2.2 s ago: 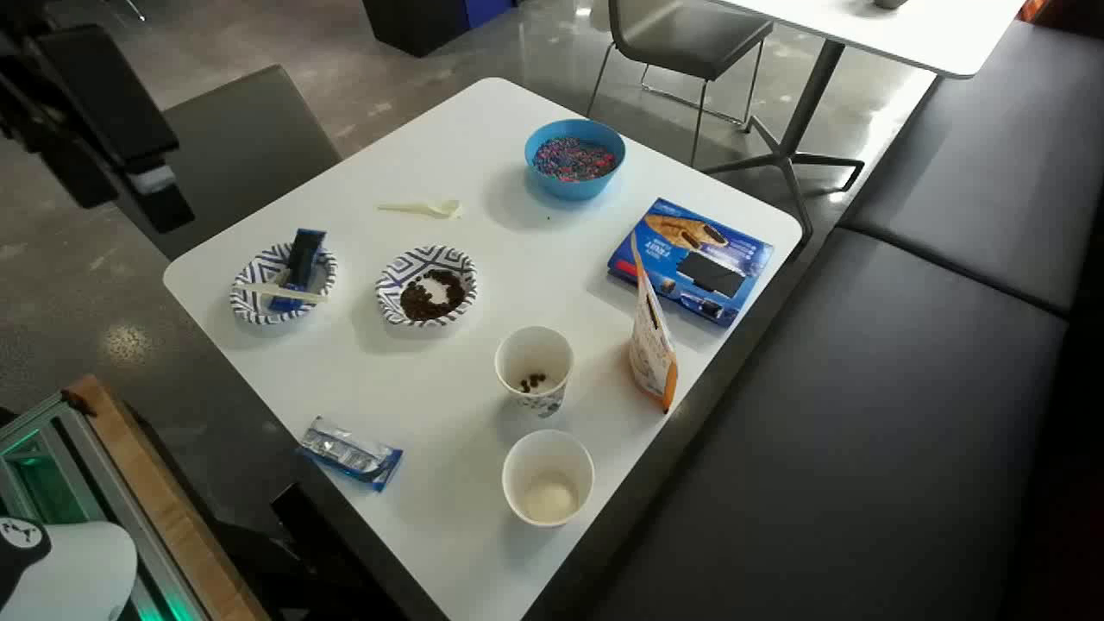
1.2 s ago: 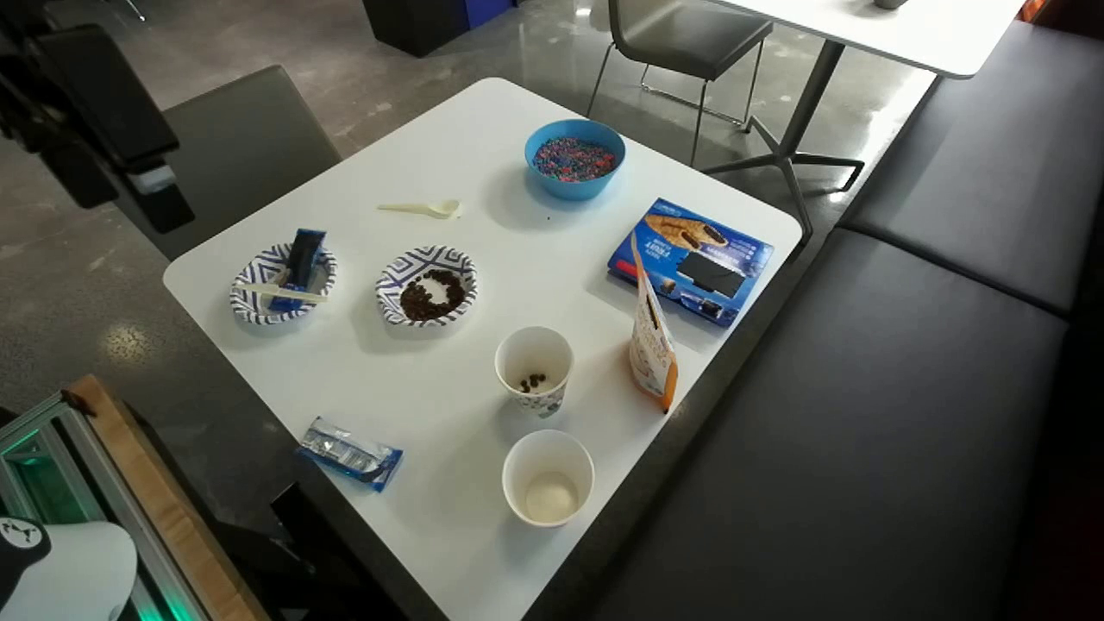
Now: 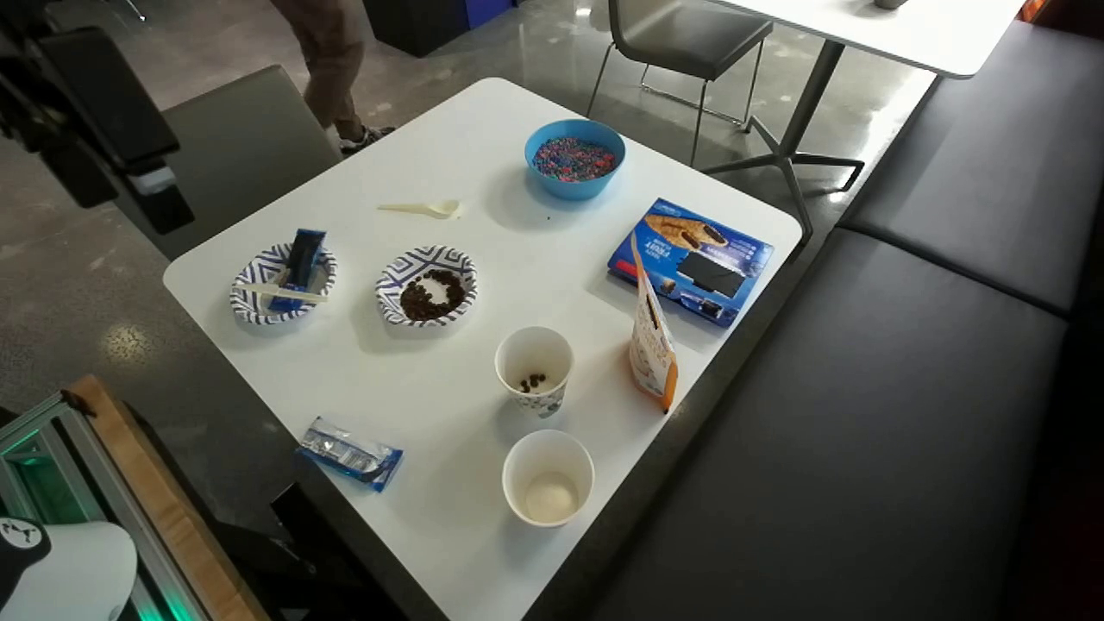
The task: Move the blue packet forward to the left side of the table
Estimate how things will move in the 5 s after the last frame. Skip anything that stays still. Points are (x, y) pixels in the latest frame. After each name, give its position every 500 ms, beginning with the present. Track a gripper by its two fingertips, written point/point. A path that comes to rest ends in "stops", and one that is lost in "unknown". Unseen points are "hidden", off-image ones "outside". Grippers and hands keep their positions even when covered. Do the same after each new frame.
gripper: (180, 228)/(107, 207) (216, 267)/(141, 216) (235, 317)/(185, 238) (323, 362)/(299, 278) (333, 410)/(345, 331) (331, 463)/(351, 389) (338, 461)/(357, 387) (344, 464)/(366, 392) (335, 483)/(363, 411) (343, 480)/(362, 432) (356, 464)/(362, 448)

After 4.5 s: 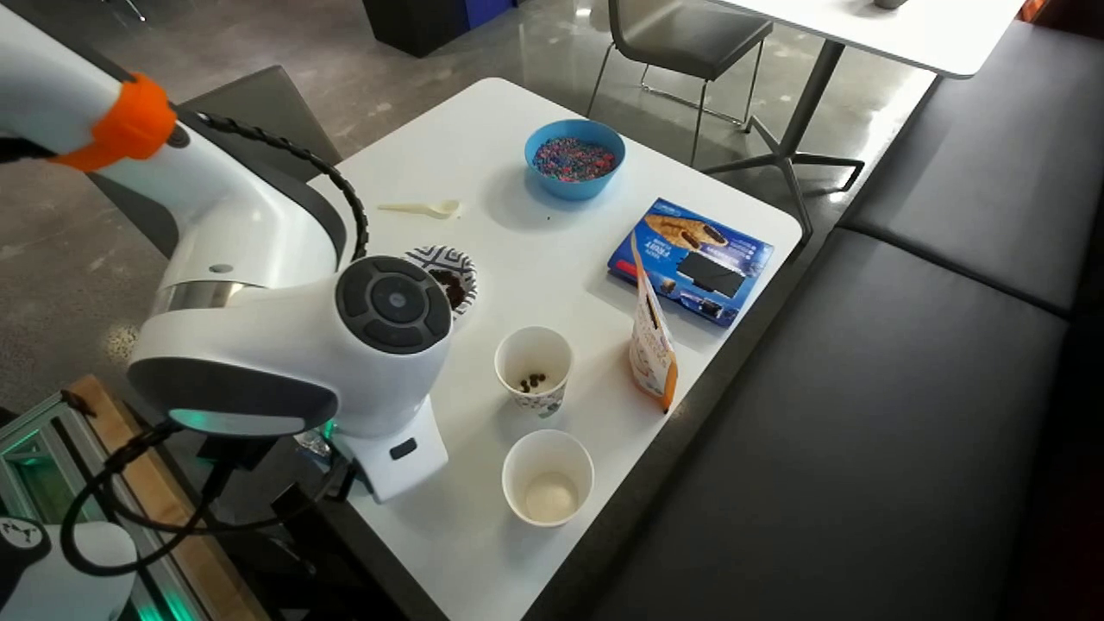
blue and silver snack packet: (347, 457) (342, 438) (337, 419) (333, 391) (335, 330) (337, 268) (355, 194) (392, 116) (446, 77) (462, 101) (469, 118)
gripper: (342, 481)/(362, 430) (355, 466)/(362, 447) (355, 449)/(356, 448) (357, 363)/(357, 362) (329, 296)/(329, 296) (341, 284)/(340, 283) (364, 172)/(364, 171) (409, 105)/(409, 104) (460, 64)/(460, 63) (479, 89)/(480, 88) (472, 96)/(476, 86)

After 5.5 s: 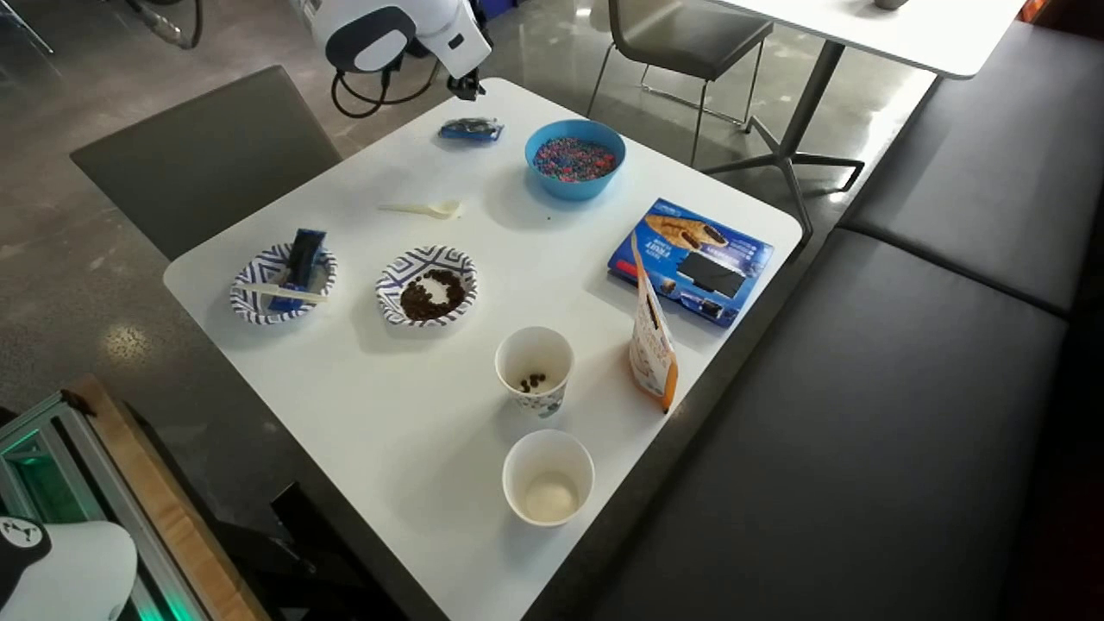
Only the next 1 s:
gripper: (480, 90)/(486, 47) (469, 101)/(468, 51) (439, 137)/(428, 92)

